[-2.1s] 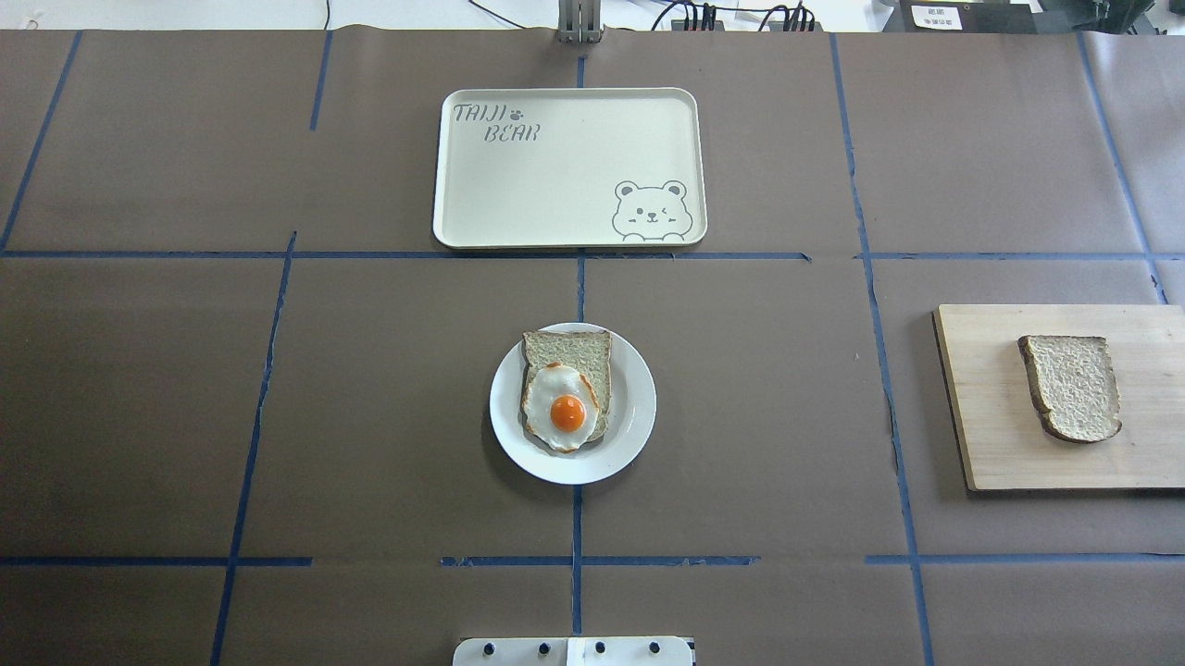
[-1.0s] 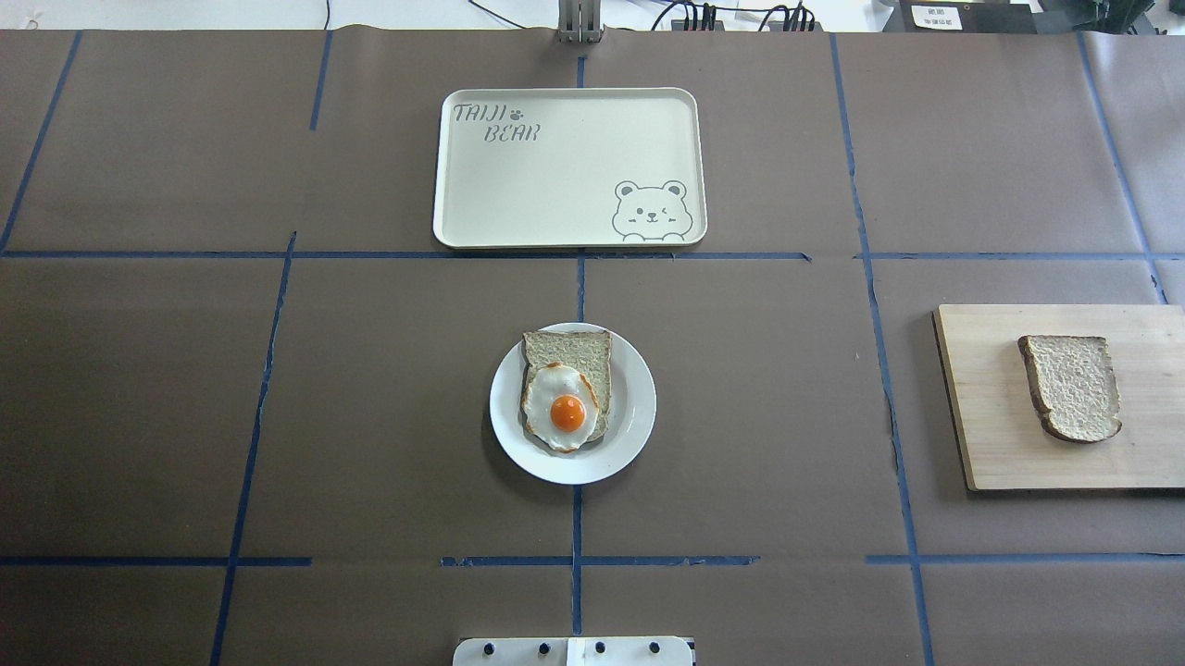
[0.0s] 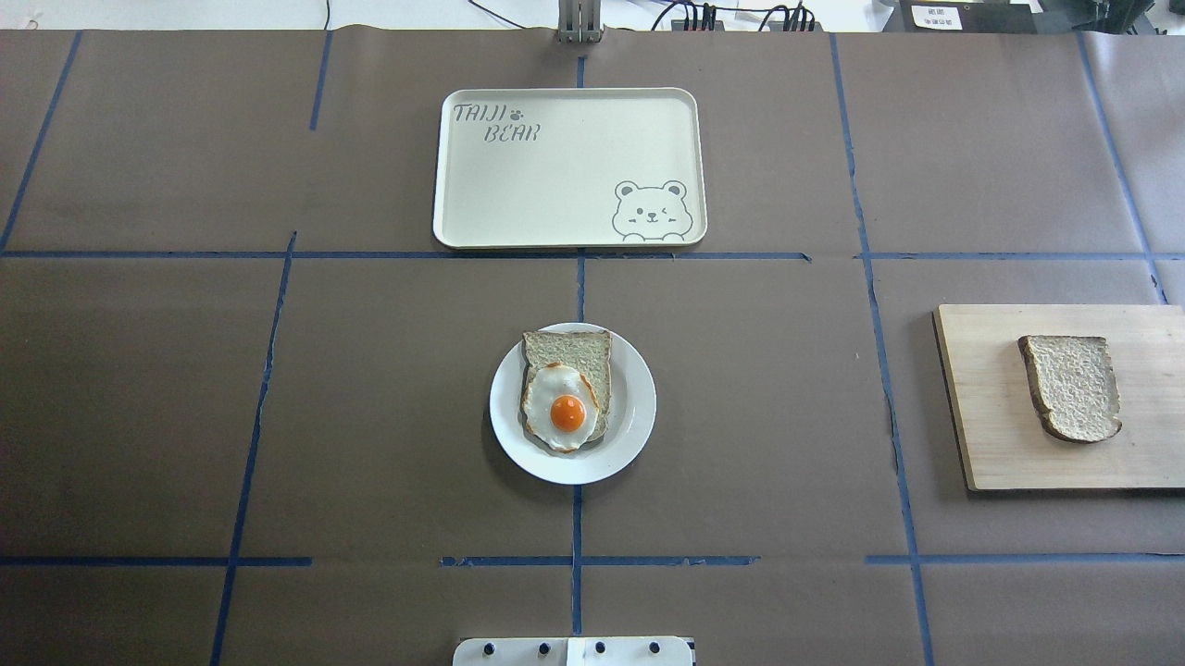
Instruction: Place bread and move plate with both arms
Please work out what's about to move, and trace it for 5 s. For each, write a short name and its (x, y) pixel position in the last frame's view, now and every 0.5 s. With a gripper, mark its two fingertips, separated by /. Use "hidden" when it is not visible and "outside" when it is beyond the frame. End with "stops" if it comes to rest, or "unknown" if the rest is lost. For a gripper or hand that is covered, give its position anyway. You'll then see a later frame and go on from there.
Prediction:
robot's right gripper: outside outside (1126, 327)/outside (1091, 357)/(1157, 361) (1092, 370)/(1146, 373) (1097, 379)/(1141, 382) (1099, 384)/(1139, 387) (1097, 386)/(1137, 389) (1101, 388)/(1131, 390) (1113, 389)/(1118, 389) (1118, 380)/(1122, 380)

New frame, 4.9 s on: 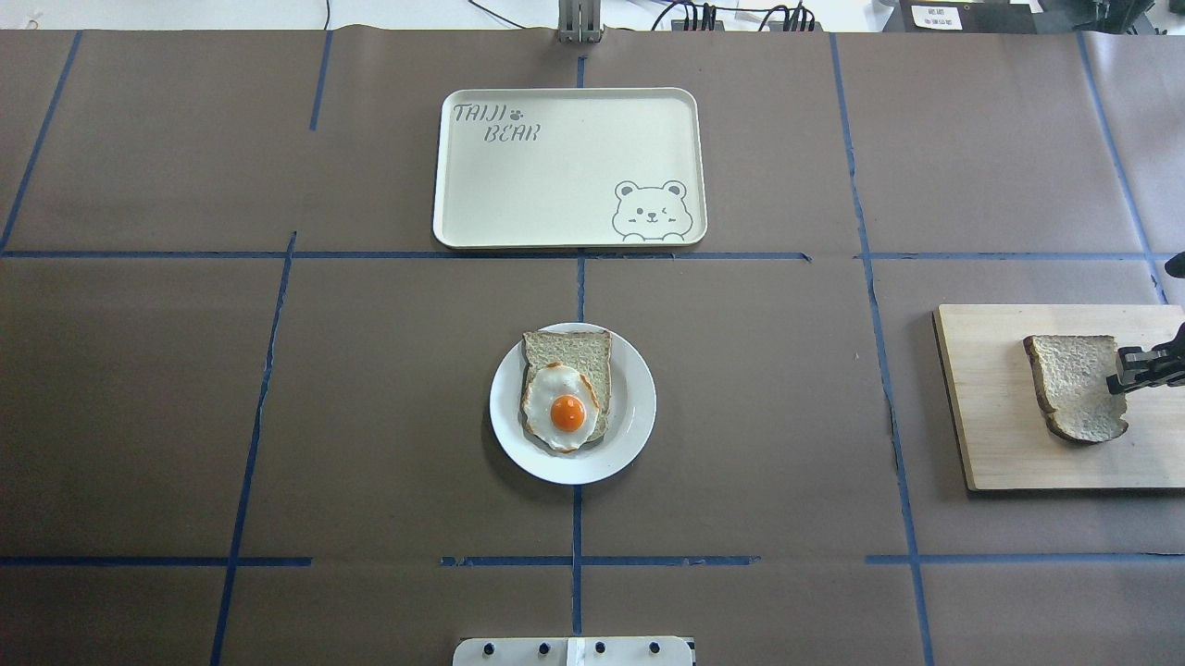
plain bread slice: (1078, 387) (1092, 356) (1042, 286) (878, 242) (668, 320) (563, 387) (563, 397) stops
robot's left gripper: outside outside outside outside outside outside outside outside outside (30, 235)/(87, 229) (172, 257)/(217, 230)
robot's right gripper: (1113, 385)/(1117, 385) (1142, 358)/(1145, 358) (1095, 290)/(1097, 291) (851, 239)/(853, 240) (645, 341)/(648, 341) (591, 396)/(594, 396) (600, 402)/(602, 402) (590, 387)/(624, 390) (631, 297)/(698, 312) (775, 221)/(851, 219) (951, 217)/(1027, 194)

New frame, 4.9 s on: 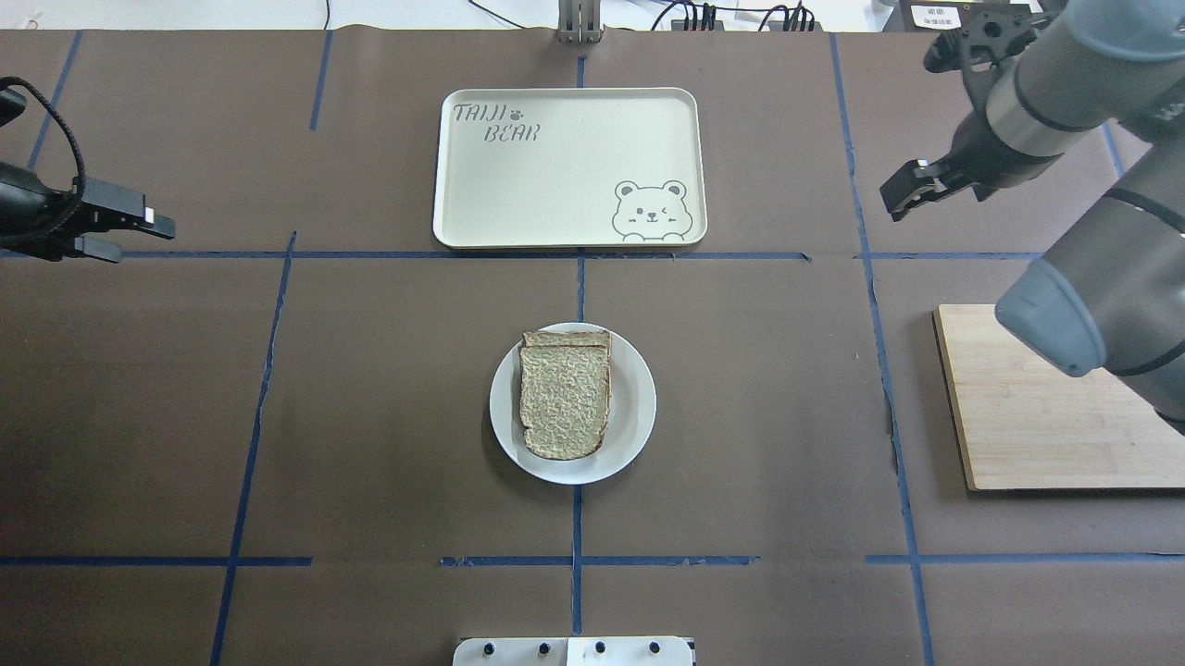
plain bread slice: (565, 400) (565, 400) (565, 400) (565, 400) (565, 400) (565, 400) (566, 400) (569, 399) (580, 387) (591, 376) (603, 294)
white round plate: (572, 403) (572, 403) (572, 403) (572, 403) (572, 403) (572, 403) (574, 403) (576, 403) (584, 397) (591, 391) (606, 313)
bread slice with fried egg: (565, 390) (565, 390) (565, 390) (565, 390) (565, 390) (565, 390) (566, 390) (569, 390) (576, 384) (584, 378) (594, 299)
robot's left gripper: (138, 250)/(186, 229) (254, 287)/(291, 250) (363, 334)/(391, 298) (452, 384)/(469, 365) (485, 400)/(500, 385) (494, 401)/(510, 386) (503, 411)/(518, 397) (514, 415)/(527, 402) (523, 412)/(529, 407) (537, 396)/(539, 395) (548, 337)/(550, 335)
robot's right gripper: (902, 215)/(979, 195) (1048, 229)/(1122, 206) (1136, 231)/outside (1166, 236)/outside outside outside outside outside outside outside outside

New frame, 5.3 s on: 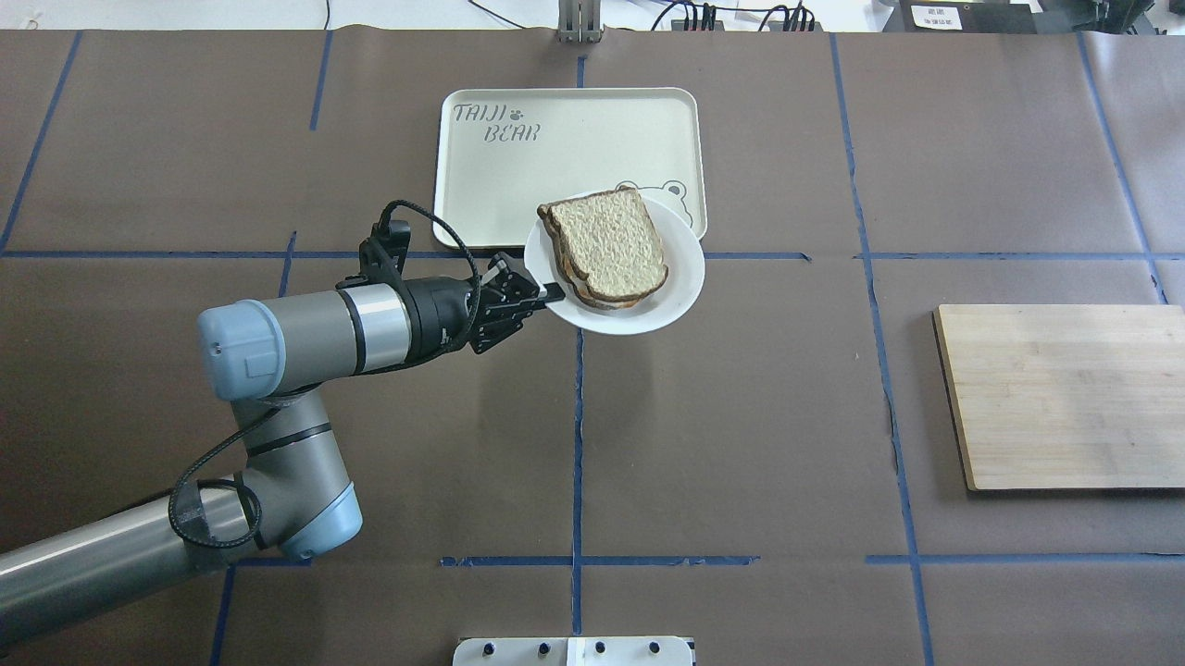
plain bread slice: (609, 242) (596, 142) (578, 116) (572, 123) (572, 135) stops
white round plate: (615, 263) (601, 161) (584, 135) (574, 140) (571, 150) stops
bread slice with fried egg: (600, 248) (585, 153) (568, 128) (563, 133) (561, 143) stops
robot's left gripper: (564, 284)/(566, 281) (570, 190)/(571, 187) (557, 162)/(558, 159) (551, 172)/(554, 161) (504, 208)/(528, 153) (406, 196)/(457, 153) (216, 157)/(295, 145) outside/(55, 157) outside outside outside

